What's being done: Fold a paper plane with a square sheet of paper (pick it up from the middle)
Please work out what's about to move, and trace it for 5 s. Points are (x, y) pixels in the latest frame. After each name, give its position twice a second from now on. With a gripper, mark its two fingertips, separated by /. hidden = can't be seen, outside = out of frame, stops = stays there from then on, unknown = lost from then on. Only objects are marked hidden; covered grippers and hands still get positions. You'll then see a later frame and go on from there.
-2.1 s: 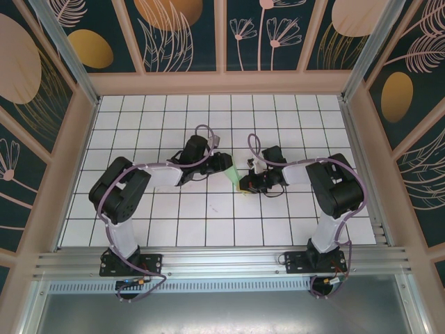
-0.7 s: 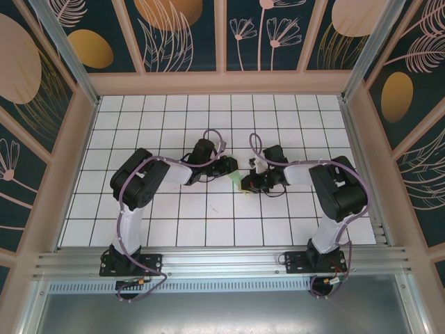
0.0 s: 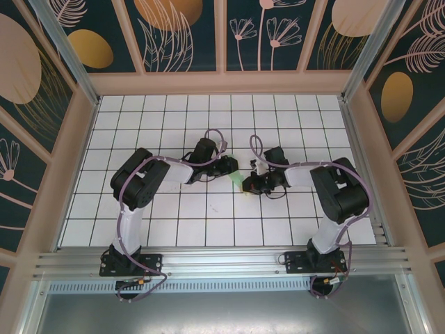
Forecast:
robot's left gripper: (235, 168)/(238, 167) (235, 168)/(238, 167) (235, 168)/(238, 167) (235, 168)/(239, 167) (235, 168)/(239, 167) (235, 168)/(239, 167) (233, 166)/(237, 165) (225, 160)/(229, 159) (213, 144)/(218, 142) (208, 168)/(213, 165) (203, 157)/(211, 154)
robot's right gripper: (242, 190)/(242, 190) (244, 194)/(245, 194) (249, 191)/(249, 191) (240, 185)/(240, 185) (240, 188)/(241, 188) (233, 181)/(234, 181) (238, 184)/(238, 184) (239, 185)/(239, 185) (239, 179)/(242, 180) (242, 164)/(249, 167) (251, 147)/(264, 149)

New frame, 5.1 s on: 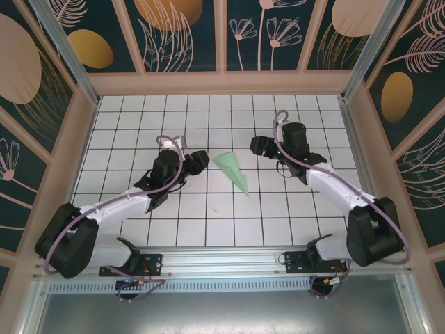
green paper plane: (233, 171) (233, 171) (233, 171) (233, 172) (233, 173) (232, 178) (232, 181) (236, 179) stops
robot's left gripper: (198, 156)/(207, 154) (174, 162)/(192, 156) (199, 172)/(212, 166) (221, 169)/(236, 162) (217, 174)/(226, 171) (219, 176)/(220, 176) (220, 177)/(221, 177) (223, 176)/(223, 176) stops
robot's right gripper: (253, 143)/(269, 145) (253, 150)/(268, 155) (241, 164)/(252, 167) (250, 165)/(261, 168) (258, 163)/(269, 167) (243, 173)/(253, 176) (234, 175)/(245, 176) (234, 177)/(244, 176) (233, 179)/(244, 179) (232, 181)/(242, 181) (234, 186)/(242, 185)

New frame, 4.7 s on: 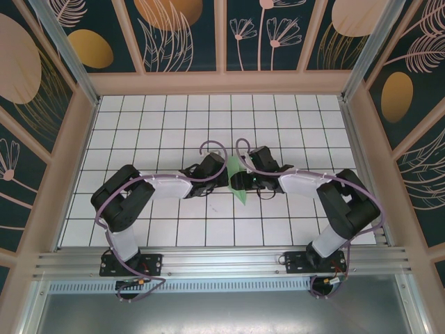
green paper plane: (237, 179) (237, 177) (239, 177) (238, 174) (237, 172) (237, 170) (239, 169) (241, 168) stops
robot's left gripper: (224, 176)/(224, 176) (223, 176)/(224, 176) (212, 169)/(219, 167) (203, 165)/(210, 162) (203, 165)/(210, 163) (202, 166)/(211, 163) (203, 166)/(211, 163) (203, 166)/(211, 163) (203, 166)/(212, 163) (215, 164)/(224, 161) (234, 169)/(248, 171)
robot's right gripper: (233, 183)/(242, 182) (235, 184)/(241, 183) (242, 179)/(244, 179) (242, 177)/(246, 177) (242, 176)/(243, 176) (242, 175)/(243, 175) (244, 174)/(244, 174) (243, 174)/(243, 174) (239, 174)/(244, 174) (245, 155)/(256, 158) (269, 162)/(281, 168)

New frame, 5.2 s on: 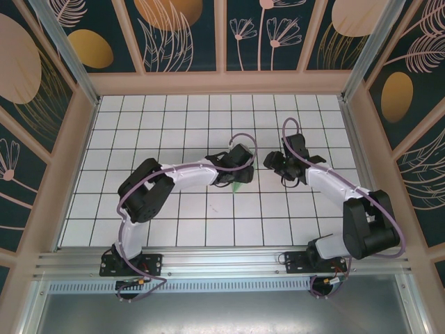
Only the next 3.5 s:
green paper plane: (243, 168) (236, 168) (223, 169) (216, 170) stops
robot's left gripper: (233, 171)/(248, 173) (234, 171)/(239, 172) (217, 167)/(218, 167) (208, 178)/(215, 177) (183, 146)/(205, 141) (113, 155)/(136, 143) (116, 156)/(141, 150) (113, 157)/(138, 150)
robot's right gripper: (268, 162)/(280, 169) (268, 163)/(279, 170) (265, 165)/(277, 172) (260, 164)/(272, 170) (286, 131)/(310, 139) (302, 152)/(325, 157) (298, 152)/(321, 155) (300, 149)/(323, 152)

